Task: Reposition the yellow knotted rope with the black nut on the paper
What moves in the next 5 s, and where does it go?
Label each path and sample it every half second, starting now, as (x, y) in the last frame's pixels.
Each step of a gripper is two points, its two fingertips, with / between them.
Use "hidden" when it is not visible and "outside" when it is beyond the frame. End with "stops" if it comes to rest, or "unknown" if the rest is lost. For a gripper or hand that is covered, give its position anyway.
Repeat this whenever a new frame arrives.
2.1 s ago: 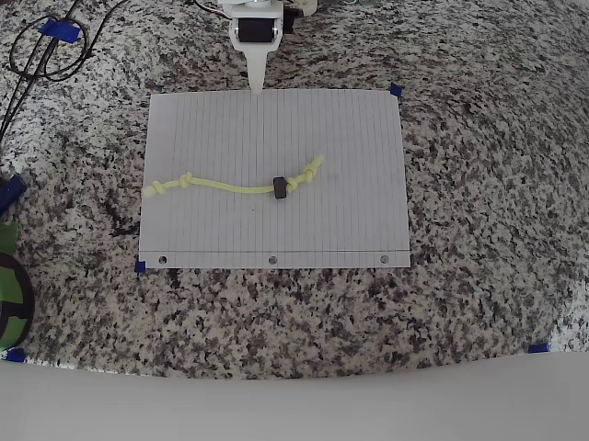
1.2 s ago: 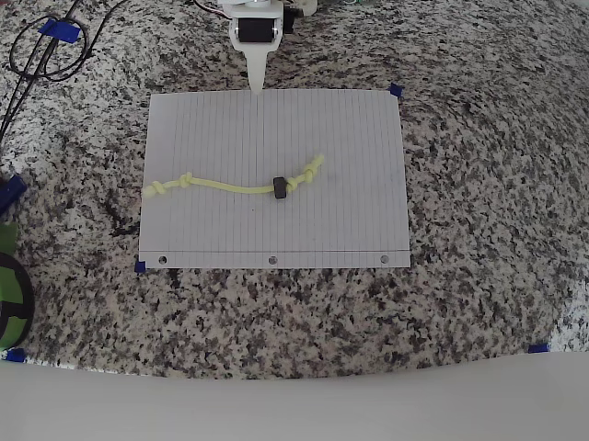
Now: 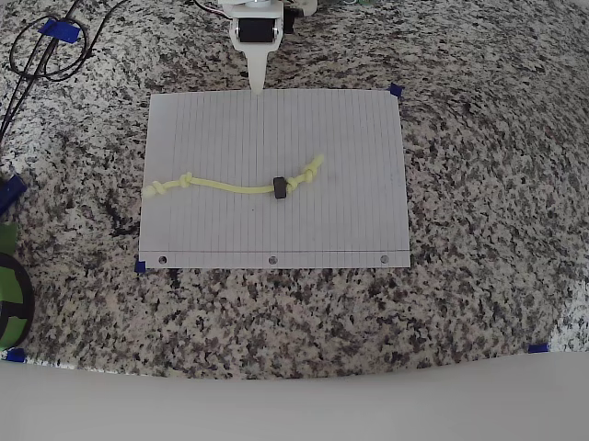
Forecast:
black hex nut: (280, 187) (280, 187) (280, 187) (280, 187) (280, 187) (280, 187) (280, 187) (279, 187) (278, 185) (265, 187) (224, 197)
white robot gripper: (256, 92)/(257, 94) (257, 101)/(258, 103) (256, 114)/(257, 116) (262, 135)/(266, 140) (279, 149)/(293, 158) (295, 163)/(319, 176) (295, 168)/(317, 181) (295, 171)/(314, 183) (295, 173)/(308, 181) (291, 172)/(298, 182) (280, 169)/(283, 177)

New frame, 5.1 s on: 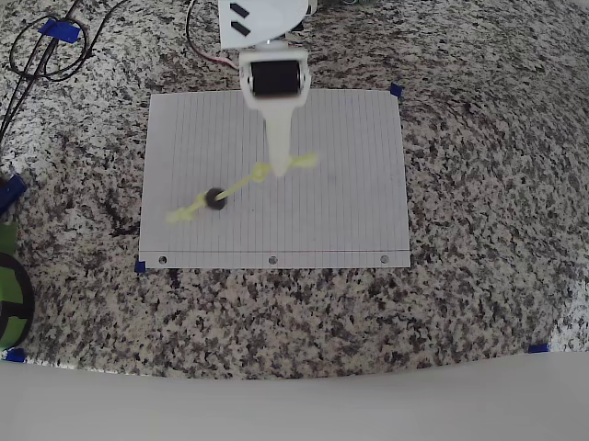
yellow knotted rope: (243, 184) (282, 127) (230, 109) (200, 119) (235, 128) (260, 142) (265, 149) stops
black hex nut: (215, 198) (273, 160) (226, 137) (180, 133) (202, 137) (219, 140) stops
white robot gripper: (278, 168)/(280, 176) (294, 106)/(298, 112) (237, 92)/(240, 97) (231, 105)/(236, 110) (287, 111)/(297, 115) (315, 113)/(336, 115) (294, 121)/(315, 124) (252, 133)/(262, 140) (209, 141)/(217, 155) (182, 147)/(196, 164) (182, 153)/(197, 168)

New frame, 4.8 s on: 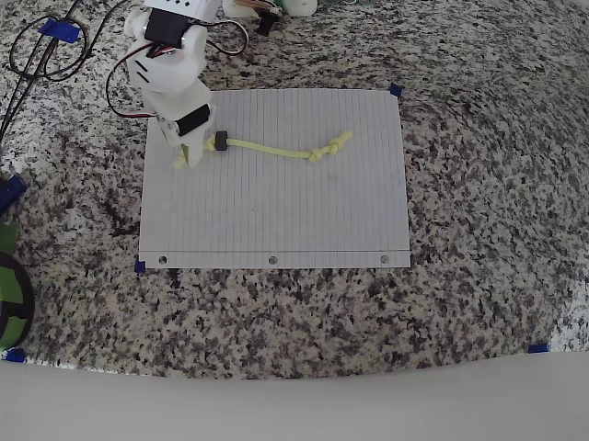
yellow knotted rope: (265, 149) (265, 149) (263, 149) (255, 149) (184, 147) (173, 114) (200, 106) (247, 111) (259, 120) (271, 128) (276, 131)
black hex nut: (221, 141) (221, 141) (221, 141) (220, 140) (192, 164) (185, 144) (204, 136) (237, 135) (238, 137) stops
white robot gripper: (179, 151)/(192, 167) (183, 154)/(198, 167) (183, 154)/(192, 163) (179, 152)/(184, 161) (121, 120)/(121, 128) (135, 81)/(143, 91) (194, 78)/(208, 82) (275, 94)/(294, 87) (292, 101)/(315, 94) (310, 109)/(336, 100) (310, 113)/(338, 103)

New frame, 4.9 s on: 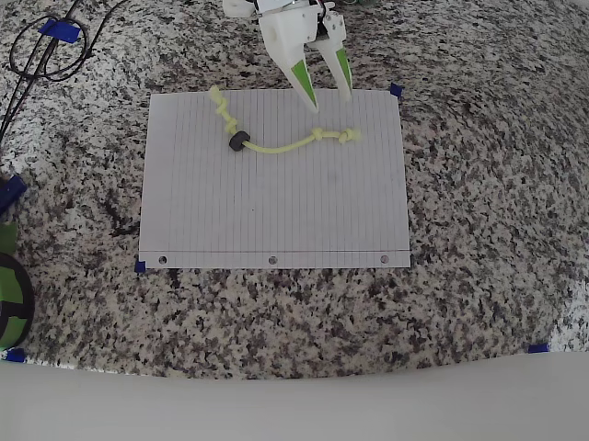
white robot gripper: (318, 113)/(350, 101) (278, 113)/(291, 110) (245, 98)/(249, 99) (221, 113)/(225, 115) (245, 93)/(249, 94) (252, 88)/(257, 89) (261, 89)/(265, 91) stops

